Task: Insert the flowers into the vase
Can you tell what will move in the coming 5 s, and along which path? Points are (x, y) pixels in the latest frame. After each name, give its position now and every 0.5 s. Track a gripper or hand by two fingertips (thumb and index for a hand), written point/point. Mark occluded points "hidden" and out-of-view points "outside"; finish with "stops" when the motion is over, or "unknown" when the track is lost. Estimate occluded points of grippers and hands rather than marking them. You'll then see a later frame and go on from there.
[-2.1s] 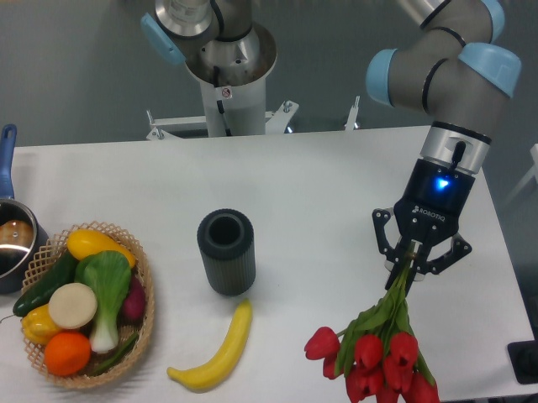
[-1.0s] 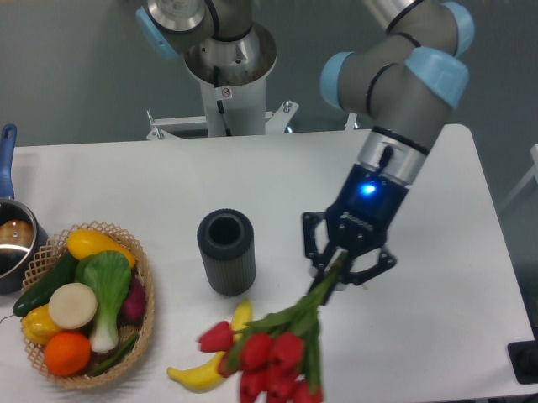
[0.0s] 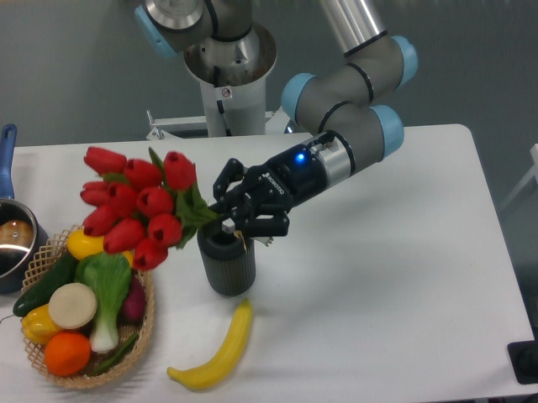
red tulip bouquet: (156, 209) (150, 173) (145, 167) (149, 178) (149, 185) (144, 191) (139, 197) (138, 197) (142, 188) (153, 179) (163, 178)
gripper: (208, 224)/(198, 211) (190, 201)/(181, 188) (182, 198)/(173, 185) (187, 214)/(178, 201) (185, 215)/(176, 203) (184, 218)/(174, 204) (184, 218)/(174, 204) (180, 219)/(172, 207) (183, 213)/(174, 201) (189, 203)/(180, 191) (194, 206)/(185, 194)

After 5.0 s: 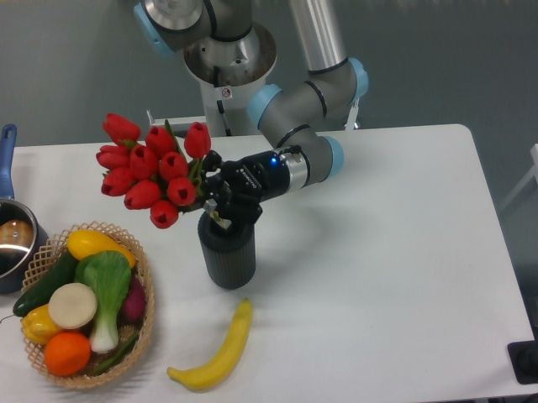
red tulip bouquet: (163, 178) (175, 187) (186, 195) (192, 202) (189, 205) (191, 207) (195, 210) (193, 222) (194, 231) (206, 217) (234, 200)
dark ribbed vase: (228, 246) (228, 246) (228, 246) (228, 246) (228, 246) (228, 246) (228, 246) (227, 247) (227, 248) (227, 249) (239, 237)
gripper: (194, 206)/(185, 194) (202, 217)/(193, 205) (218, 218)/(208, 206) (217, 227)/(206, 216) (215, 228)/(204, 217) (219, 226)/(208, 215) (220, 227)/(207, 215) (222, 227)/(205, 213) (230, 227)/(209, 209) (257, 225)/(219, 196) (316, 196)/(269, 170)

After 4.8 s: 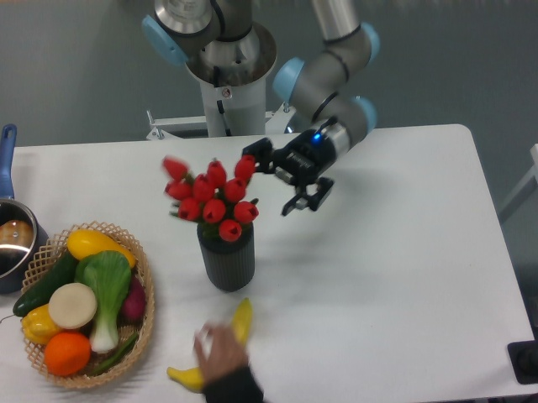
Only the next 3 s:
red tulip bouquet: (214, 204) (258, 196) (240, 212) (215, 232) (202, 242) stops
dark ribbed vase: (227, 249) (254, 224) (238, 238) (216, 257) (203, 273) stops
yellow banana: (219, 354) (219, 354) (219, 355) (219, 355) (219, 355) (236, 344) (184, 369)
human hand: (197, 338)/(207, 325) (222, 250)/(280, 239) (209, 259)/(268, 243) (192, 280)/(245, 258) (192, 313)/(239, 277) (207, 358)/(221, 344) (161, 393)/(171, 386)
gripper: (282, 208)/(238, 178) (330, 180)/(281, 157) (304, 186)/(258, 162) (316, 184)/(272, 165) (436, 130)/(385, 128) (472, 75)/(420, 66) (487, 33)/(439, 16)

